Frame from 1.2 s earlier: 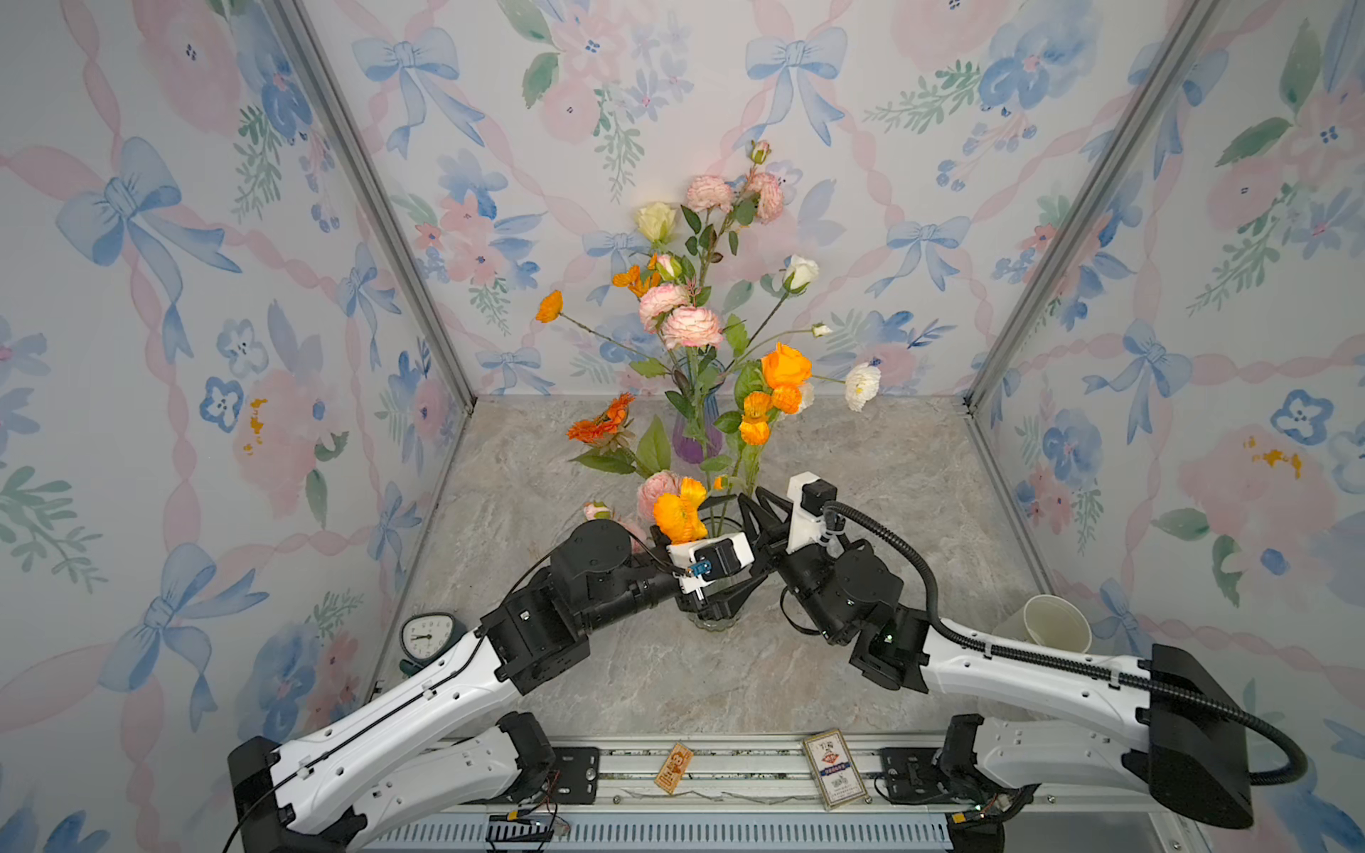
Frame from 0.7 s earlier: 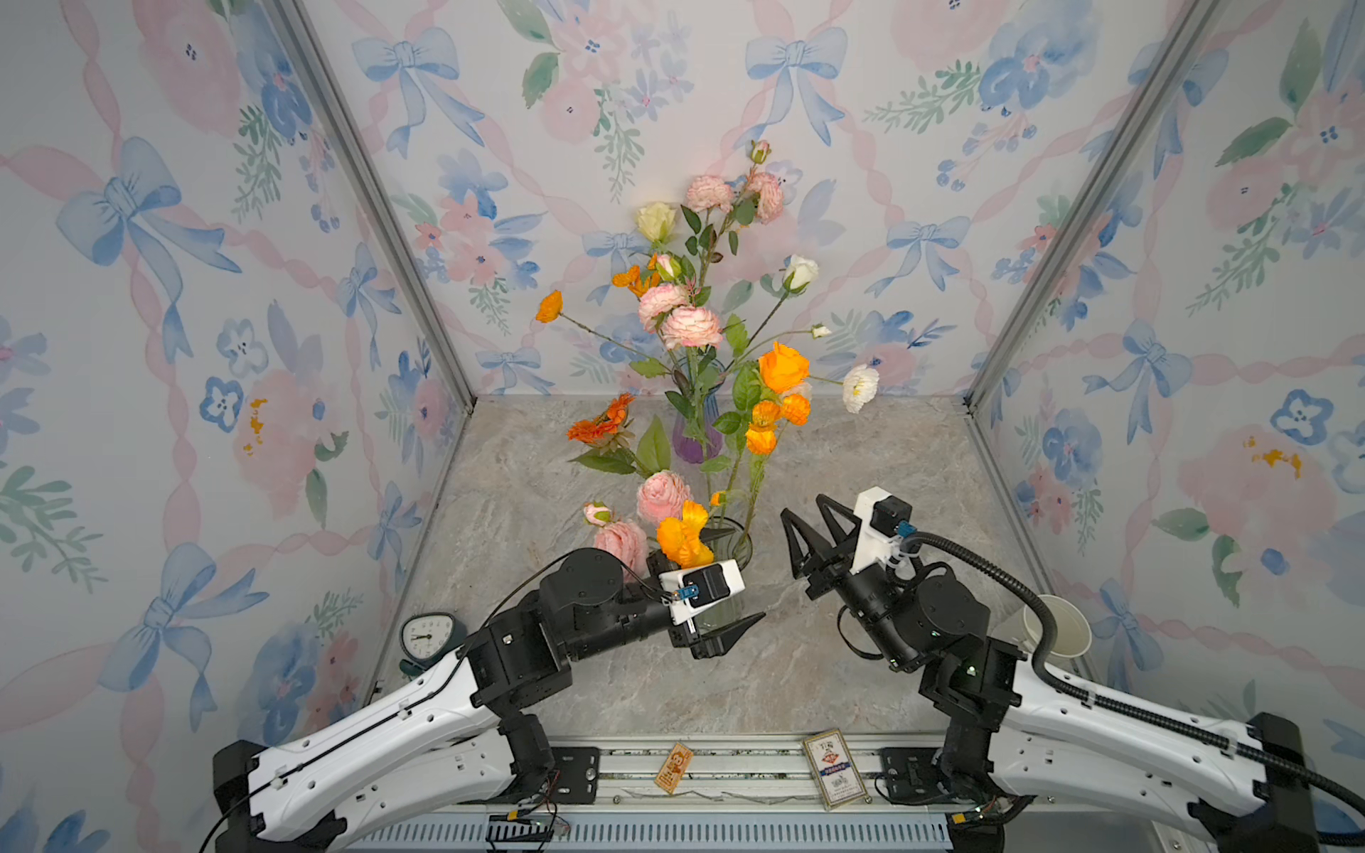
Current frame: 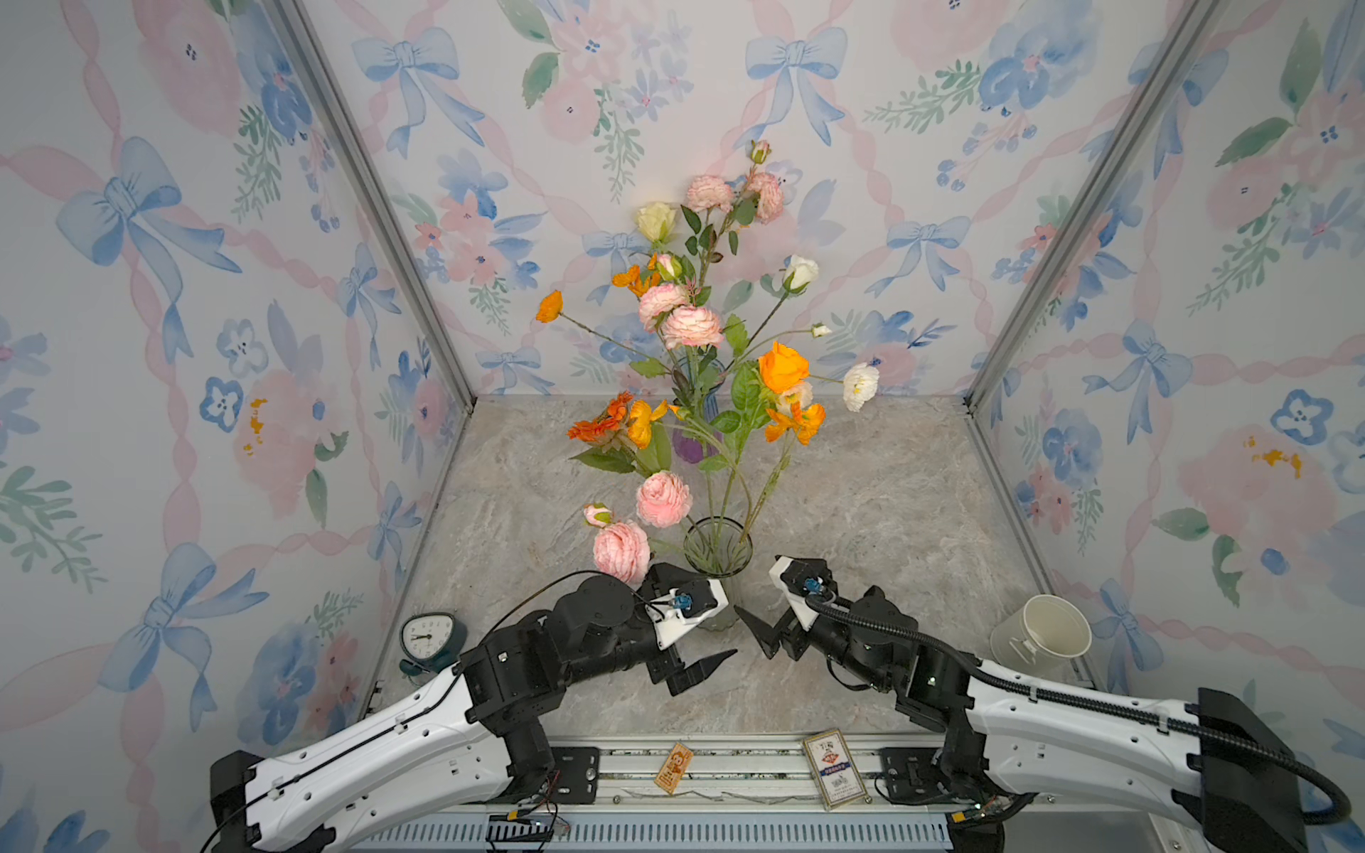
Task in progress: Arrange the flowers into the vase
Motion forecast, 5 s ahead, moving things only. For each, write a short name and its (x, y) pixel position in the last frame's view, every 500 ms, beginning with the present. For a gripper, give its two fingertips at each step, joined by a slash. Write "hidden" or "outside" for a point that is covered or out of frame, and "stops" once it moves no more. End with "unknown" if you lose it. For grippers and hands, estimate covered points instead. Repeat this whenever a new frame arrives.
clear glass vase with flowers: (717, 574) (717, 574) (717, 573) (717, 567) (722, 574) (760, 562) (815, 535) (898, 493) (923, 452) (892, 445) (869, 429)
yellow-orange poppy stem: (657, 444) (657, 444) (657, 443) (657, 437) (673, 427) (701, 413) (742, 380) (858, 321) (918, 277) (887, 294) (866, 285)
robot's left gripper: (705, 580)/(733, 649) (702, 579)/(730, 648) (701, 578)/(729, 647) (701, 578)/(729, 647) (703, 578)/(730, 647) (709, 580)/(734, 649) (715, 579)/(739, 648) (725, 580)/(746, 648) (759, 549)/(778, 621) (789, 524)/(805, 592) (770, 493)/(792, 556)
robot's right gripper: (736, 607)/(775, 560) (716, 590)/(752, 545) (697, 578)/(731, 536) (690, 567)/(718, 528) (696, 562)/(715, 534) (722, 564)/(745, 530) (787, 525)/(817, 494) (880, 469)/(925, 453) (916, 416)/(961, 414) (880, 411)/(916, 411) (861, 391)/(895, 390)

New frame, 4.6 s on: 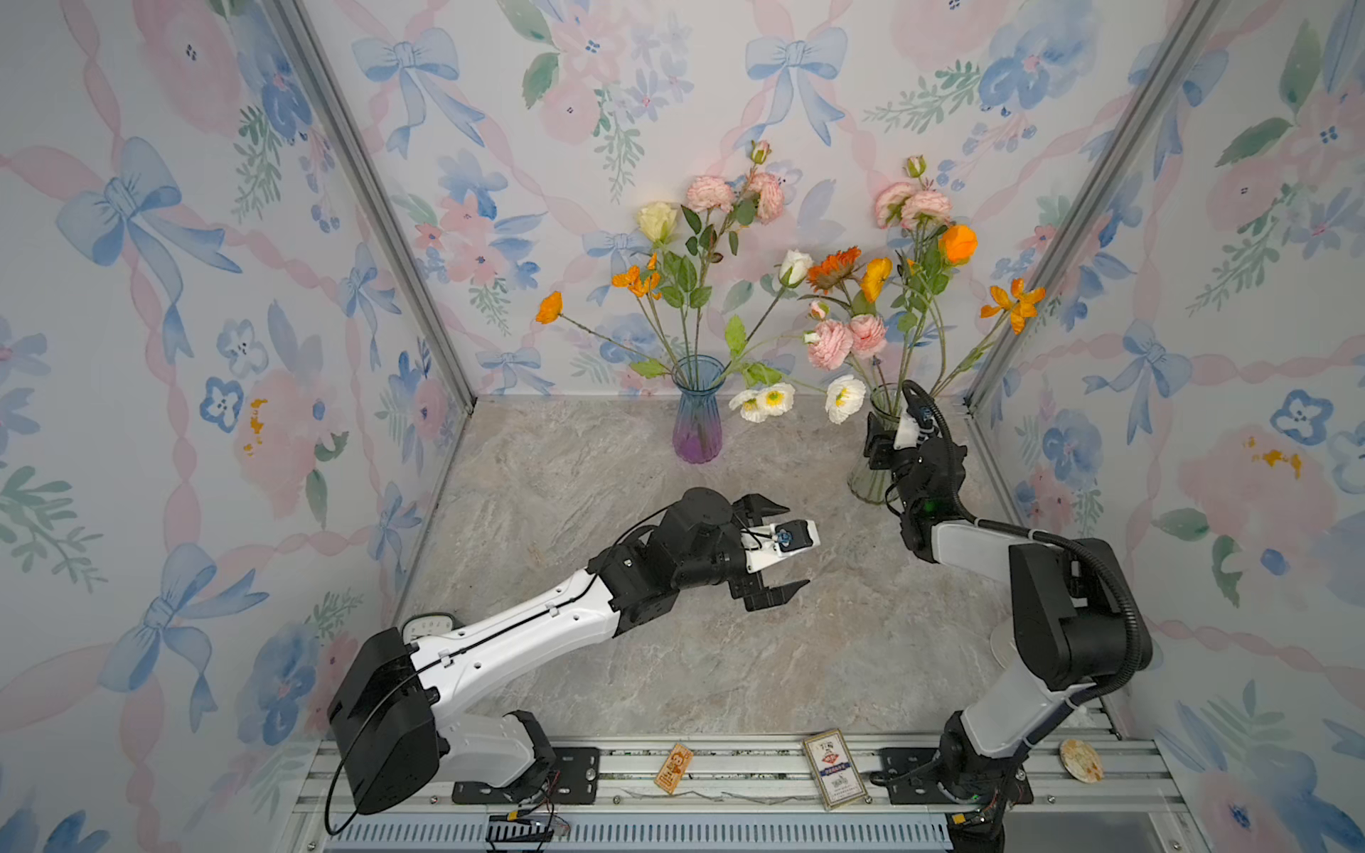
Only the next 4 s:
clear glass vase with flowers: (883, 446) (866, 424) stops
yellow-orange poppy stem: (877, 301) (864, 281) (849, 290) stops
robot's left gripper: (786, 512)/(804, 579) (769, 491)/(791, 553) (765, 489)/(786, 551) (766, 491)/(786, 554) (717, 498)/(756, 550) (539, 528)/(596, 523) (536, 530)/(592, 528) (524, 518)/(579, 512) (525, 518)/(580, 512)
robot's right gripper: (873, 412)/(909, 412) (857, 389)/(891, 388) (849, 390)/(882, 391) (848, 393)/(898, 397) (850, 446)/(902, 451) (912, 506)/(968, 520) (903, 534)/(958, 543) (902, 516)/(957, 523) (879, 510)/(930, 512)

